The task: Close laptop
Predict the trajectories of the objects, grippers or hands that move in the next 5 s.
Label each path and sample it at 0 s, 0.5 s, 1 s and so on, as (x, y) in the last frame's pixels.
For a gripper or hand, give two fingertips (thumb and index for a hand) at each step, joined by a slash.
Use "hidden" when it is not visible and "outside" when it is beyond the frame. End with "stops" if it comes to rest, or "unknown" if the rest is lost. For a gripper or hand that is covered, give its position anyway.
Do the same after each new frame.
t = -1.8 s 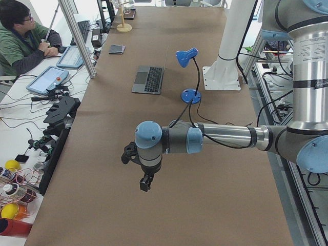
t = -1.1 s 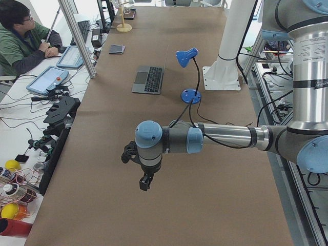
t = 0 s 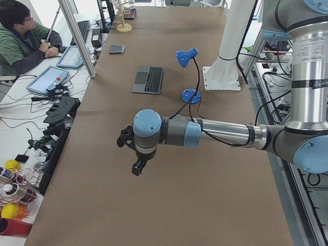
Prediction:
hand on the left: (46, 43)/(50, 45) (46, 43)/(50, 45) (46, 43)/(50, 45) (46, 43)/(50, 45) (46, 43)/(50, 45) (46, 43)/(50, 45) (46, 43)/(50, 45) (46, 43)/(50, 45) (44, 40)/(48, 42) (38, 33)/(39, 33) (31, 26)/(31, 23)
robot's left gripper: (140, 171)/(150, 155) (125, 149)/(139, 135) (128, 136)/(141, 124) (143, 115)/(153, 102) (160, 100)/(167, 88) (170, 89)/(174, 81) (172, 79)/(172, 79) (172, 75)/(172, 75) (171, 73)/(171, 73) (168, 72)/(168, 72) (160, 71)/(160, 71)
robot's right gripper: (172, 5)/(171, 1) (169, 5)/(167, 3) (169, 10)/(166, 9) (170, 21)/(169, 21) (178, 33)/(177, 33) (183, 42)/(182, 43) (180, 48)/(180, 48) (178, 50)/(178, 50) (173, 49)/(173, 49) (170, 50)/(170, 50) (166, 50)/(166, 50)

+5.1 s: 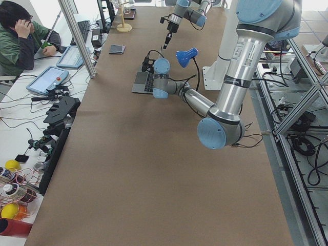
hand on the left: (30, 25)/(29, 21) (28, 26)/(31, 24) (29, 27)/(33, 25) (32, 28)/(35, 26) (35, 29)/(38, 25) (39, 31)/(42, 28) (42, 34)/(46, 32) (45, 38)/(50, 38) (48, 42)/(52, 43) stops
robot's left gripper: (158, 71)/(158, 71) (154, 72)/(154, 72) (147, 74)/(147, 74) (138, 79)/(138, 79) (134, 85)/(134, 85) (135, 90)/(135, 90) (136, 83)/(136, 83) (134, 86)/(137, 80) (125, 109)/(134, 98) (132, 156)/(140, 140) (148, 176)/(153, 158)
robot's right gripper: (165, 50)/(165, 50) (156, 51)/(156, 51) (149, 52)/(149, 52) (145, 56)/(145, 56) (143, 60)/(143, 60) (142, 64)/(142, 64) (142, 60)/(142, 60) (147, 47)/(148, 44) (157, 29)/(157, 24) (168, 17)/(168, 11) (172, 15)/(171, 10)

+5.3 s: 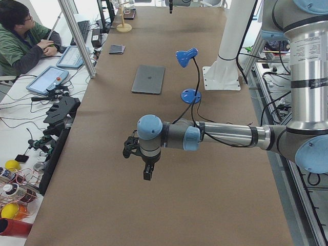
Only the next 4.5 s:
robot's left gripper: (149, 177)/(154, 159) (152, 176)/(157, 159) (155, 176)/(160, 159) stops
robot's right gripper: (172, 14)/(171, 9) (173, 9)/(172, 3) stops

